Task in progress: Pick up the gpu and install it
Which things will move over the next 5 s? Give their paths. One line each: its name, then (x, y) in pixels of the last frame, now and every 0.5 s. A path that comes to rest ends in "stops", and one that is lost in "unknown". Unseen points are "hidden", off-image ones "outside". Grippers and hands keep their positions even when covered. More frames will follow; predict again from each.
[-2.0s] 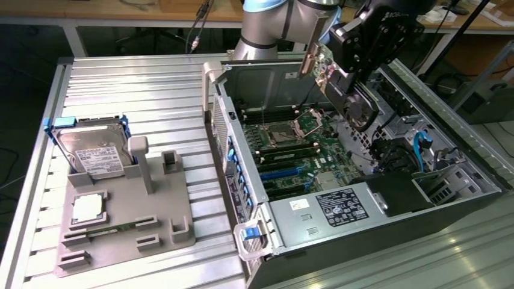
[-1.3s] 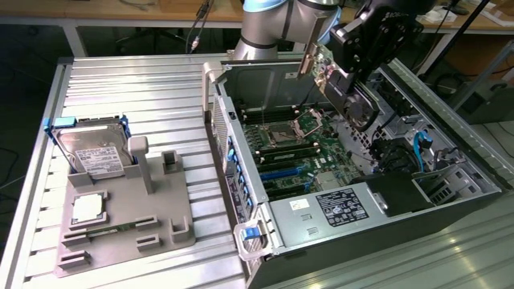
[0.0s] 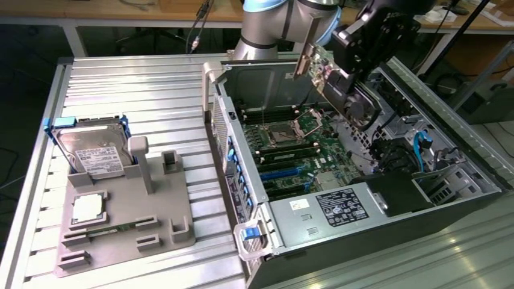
graphics card with black fan: (338, 83) (336, 83) (334, 83) (333, 83) (332, 83) (331, 83) stops

